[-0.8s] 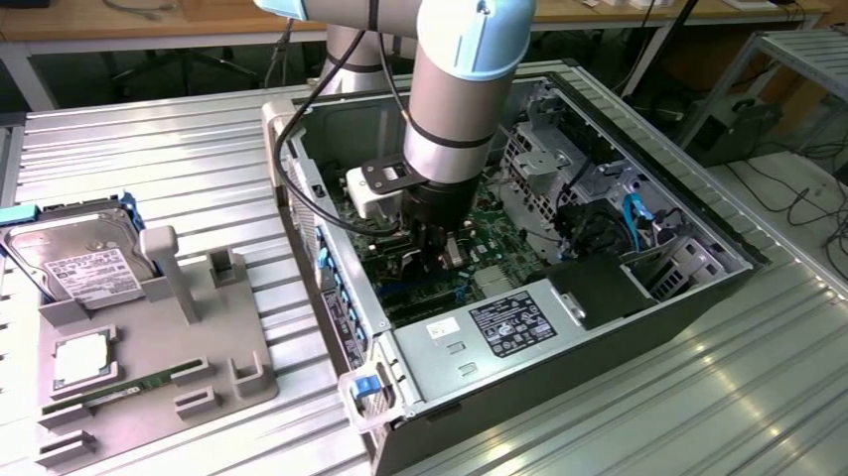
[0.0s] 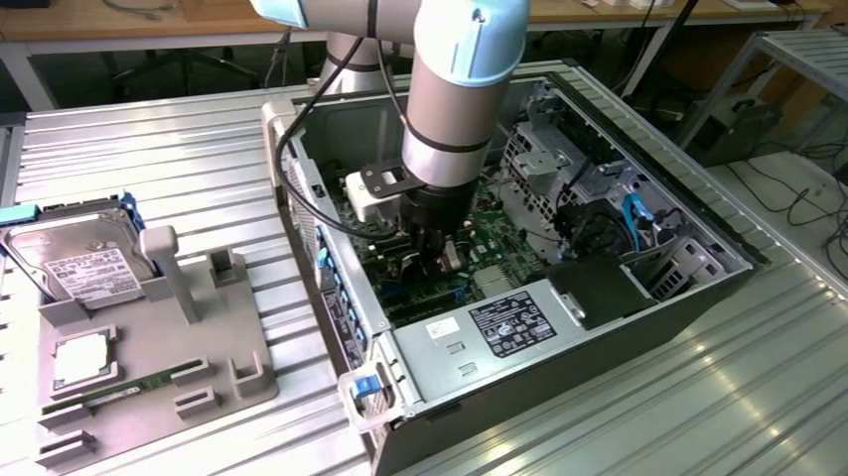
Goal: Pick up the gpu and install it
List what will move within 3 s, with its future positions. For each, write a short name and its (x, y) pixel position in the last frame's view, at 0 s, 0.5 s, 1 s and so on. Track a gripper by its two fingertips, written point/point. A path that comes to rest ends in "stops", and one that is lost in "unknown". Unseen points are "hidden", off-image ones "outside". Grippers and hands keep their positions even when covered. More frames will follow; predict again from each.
gripper: (415, 270)/(421, 281) (415, 269)/(421, 281) (415, 260)/(423, 276) (418, 248)/(426, 263) (420, 233)/(429, 249) (423, 236)/(427, 242) (425, 239)/(425, 239)

